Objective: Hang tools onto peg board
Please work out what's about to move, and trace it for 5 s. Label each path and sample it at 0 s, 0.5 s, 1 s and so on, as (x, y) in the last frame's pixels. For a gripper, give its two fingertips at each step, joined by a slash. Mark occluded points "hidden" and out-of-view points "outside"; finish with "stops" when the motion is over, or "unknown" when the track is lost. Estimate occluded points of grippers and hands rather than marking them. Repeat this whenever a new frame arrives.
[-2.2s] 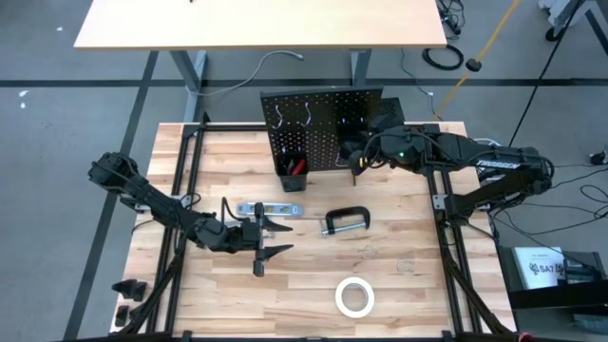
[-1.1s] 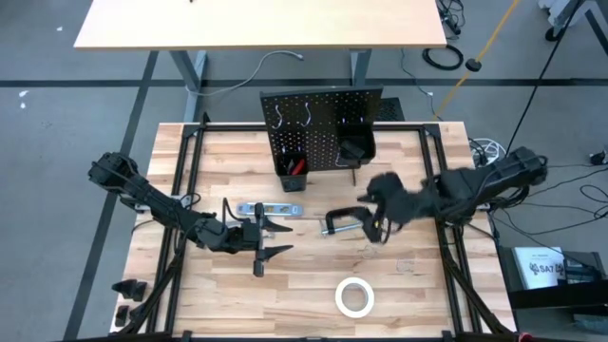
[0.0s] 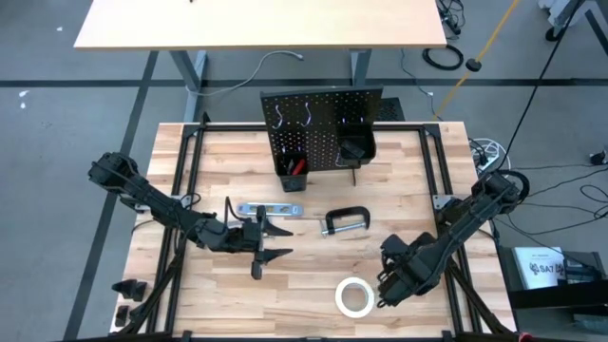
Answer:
square wire lock pin: hidden hidden hidden hidden hidden hidden hidden hidden (355, 241) (347, 183) (347, 141)
robot's right gripper: (399, 263)/(410, 253) (405, 268)/(415, 258) (405, 271)/(410, 258) (407, 271)/(410, 257) (407, 270)/(410, 256) (407, 268)/(409, 260) (405, 269)/(406, 263) (387, 279)/(389, 272) (353, 242)/(355, 235) (339, 185)/(343, 179) (346, 144)/(351, 140)

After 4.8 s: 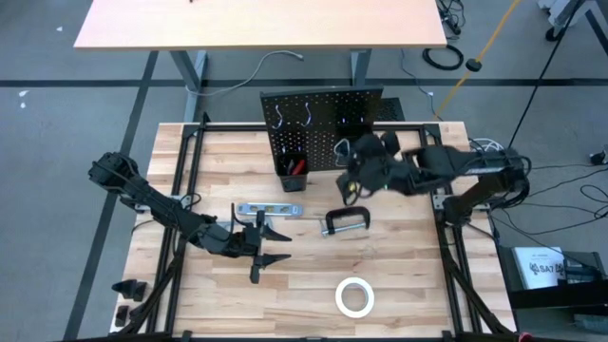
square wire lock pin: (342, 148) (353, 130) (353, 133) hidden hidden (348, 147) stops
robot's left gripper: (292, 241)/(291, 256) (292, 241)/(291, 256) (292, 241)/(291, 256) (292, 241)/(291, 256) (292, 241)/(291, 256) (292, 242)/(291, 256) (284, 243)/(285, 257) (264, 225)/(268, 238) stops
robot's right gripper: (341, 155)/(346, 151) (353, 140)/(359, 136) (353, 142)/(359, 138) (351, 144)/(361, 136) (348, 155)/(358, 147) (345, 187)/(353, 177) (362, 225)/(370, 214) (373, 252)/(379, 242) (370, 255)/(377, 245) (374, 254)/(381, 246) (376, 257)/(383, 249)

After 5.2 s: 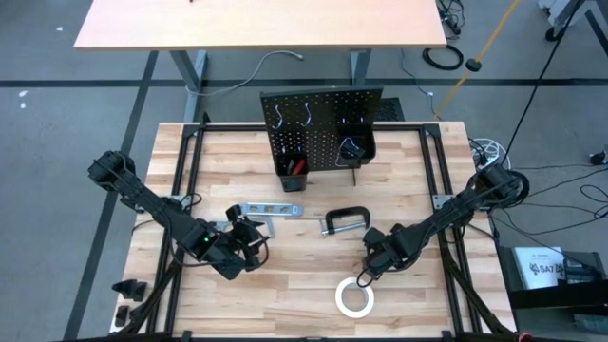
rounded wire lock pin: hidden hidden hidden hidden (353, 246) (350, 219) (349, 196) (346, 181) (345, 177) (344, 173) (344, 164)
robot's left gripper: (265, 224)/(269, 236) (265, 224)/(269, 236) (265, 218)/(268, 230) (266, 199)/(269, 211) (268, 200)/(266, 211) (261, 201)/(259, 212) (257, 202)/(256, 213) (257, 200)/(256, 211) (255, 195)/(254, 206) (253, 202)/(252, 212) (252, 201)/(250, 212)
robot's right gripper: (377, 257)/(382, 250) (376, 256)/(376, 256) (369, 253)/(369, 253) (368, 242)/(368, 242) (360, 241)/(360, 241) (355, 218)/(355, 218) (355, 189)/(355, 189) (353, 179)/(353, 179) (353, 175)/(353, 175) (352, 171)/(352, 171) (349, 163)/(349, 162)

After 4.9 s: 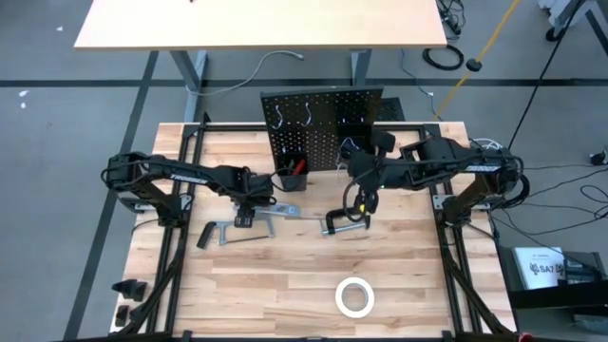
rounded wire lock pin: (343, 170) (349, 142) hidden hidden hidden (357, 151) stops
robot's right gripper: (351, 169)/(351, 169) (358, 137)/(358, 137) (358, 138)/(358, 137) (356, 138)/(361, 131) (354, 147)/(359, 139) stops

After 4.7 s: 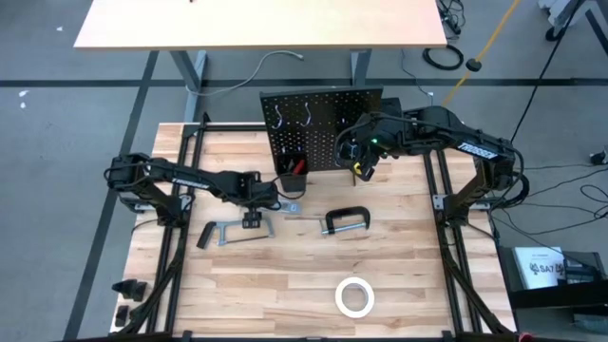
silver spirit level: (269, 206) (270, 205) (268, 205) (266, 205) (260, 209) (265, 209) (277, 192) (282, 169) (265, 144) (279, 150) (280, 149)
robot's left gripper: (259, 193)/(258, 211) (257, 196)/(257, 212) (256, 202)/(256, 211) (254, 200)/(254, 209) (248, 204)/(248, 213) (252, 208)/(253, 217) (271, 194)/(273, 205) (277, 173)/(282, 182) (270, 154)/(277, 162) (281, 155)/(288, 162) (281, 152)/(288, 159)
robot's right gripper: (355, 149)/(360, 141) (355, 149)/(360, 141) (355, 149)/(361, 141) (356, 149)/(361, 141) (357, 149)/(362, 142) (358, 160)/(363, 152) (361, 168)/(366, 159) (372, 186)/(378, 178) (365, 223)/(369, 215) stops

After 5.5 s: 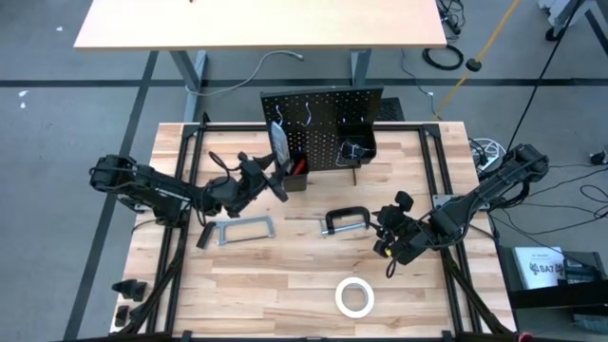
robot's left gripper: (282, 152)/(289, 159) (280, 151)/(292, 161) (281, 152)/(292, 162) (274, 158)/(285, 170) (275, 196)/(282, 212) (269, 225)/(274, 240) (270, 237)/(274, 252) stops
robot's right gripper: (368, 222)/(371, 214) (368, 222)/(371, 214) (368, 222)/(371, 214) (368, 222)/(371, 215) (360, 236)/(363, 228) (355, 243)/(356, 234) (352, 235)/(352, 227) (351, 233)/(350, 225) (353, 228)/(352, 220) (354, 231)/(353, 227) (351, 227)/(351, 225)

